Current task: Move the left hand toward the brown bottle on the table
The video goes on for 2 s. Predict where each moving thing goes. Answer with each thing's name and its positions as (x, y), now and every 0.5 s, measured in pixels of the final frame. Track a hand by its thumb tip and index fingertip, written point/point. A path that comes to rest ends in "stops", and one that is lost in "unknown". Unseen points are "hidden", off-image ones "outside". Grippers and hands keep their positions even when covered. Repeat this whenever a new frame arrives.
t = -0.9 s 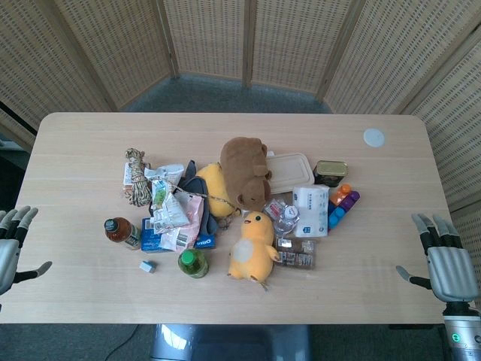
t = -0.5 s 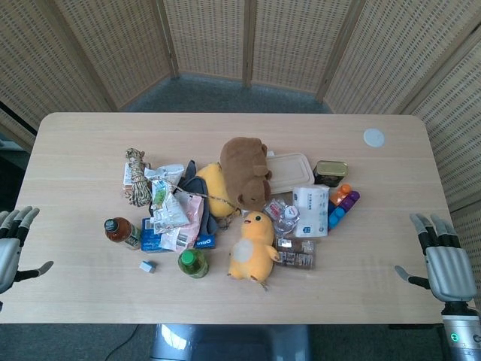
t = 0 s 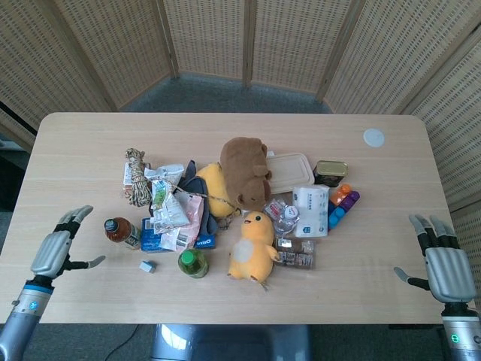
brown tea bottle: (123, 232) (123, 233) (120, 230) (111, 216) (93, 203)
left robot hand: (104, 257)/(92, 208) (130, 248)/(116, 205) (127, 243)/(120, 215) (123, 229)/(112, 198) (110, 217)/(95, 182)

